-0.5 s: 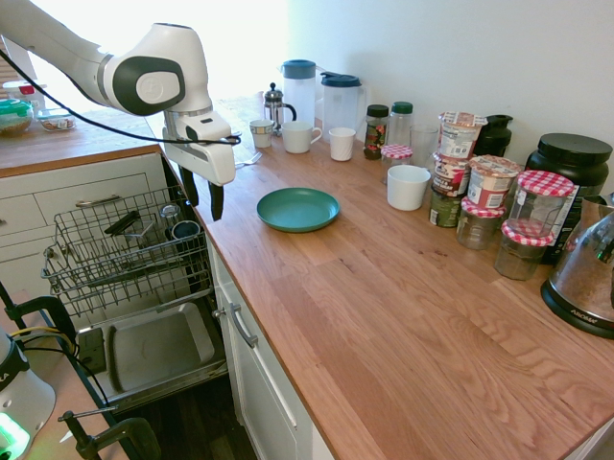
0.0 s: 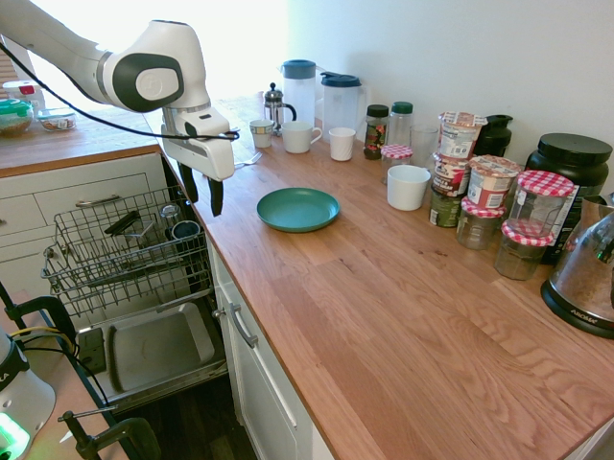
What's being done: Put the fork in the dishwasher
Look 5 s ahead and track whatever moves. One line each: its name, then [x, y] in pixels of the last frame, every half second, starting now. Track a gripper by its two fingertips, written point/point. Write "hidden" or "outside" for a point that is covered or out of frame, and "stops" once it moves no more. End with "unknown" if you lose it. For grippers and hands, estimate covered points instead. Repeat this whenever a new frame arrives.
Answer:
silver fork: [232, 165] [232, 165] [232, 165] [232, 165] [232, 165] [232, 165] [232, 165] [232, 165] [227, 159] [220, 151] [212, 142]
gripper: [219, 210]/[198, 198] [231, 178]/[212, 169] [243, 165]/[227, 156] [247, 164]/[234, 156] [249, 166]/[239, 158] [244, 166]/[233, 159] [240, 169]/[229, 161] [238, 168]/[229, 161] [238, 167]/[231, 163] [240, 162]/[240, 162] [223, 141]/[222, 141]

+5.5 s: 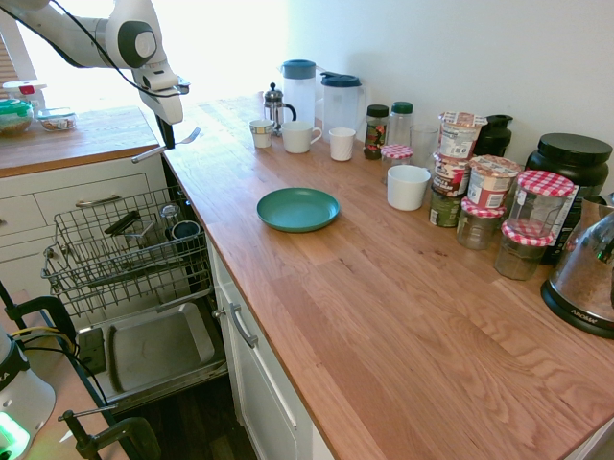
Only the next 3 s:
silver fork: [167, 147] [143, 168] [105, 204] [112, 239] [125, 255] stops
gripper: [172, 146]/[171, 145] [149, 166]/[149, 166] [110, 203]/[110, 203] [111, 237]/[111, 237] [127, 258]/[127, 257] [130, 256]/[130, 255] [135, 247]/[131, 239]

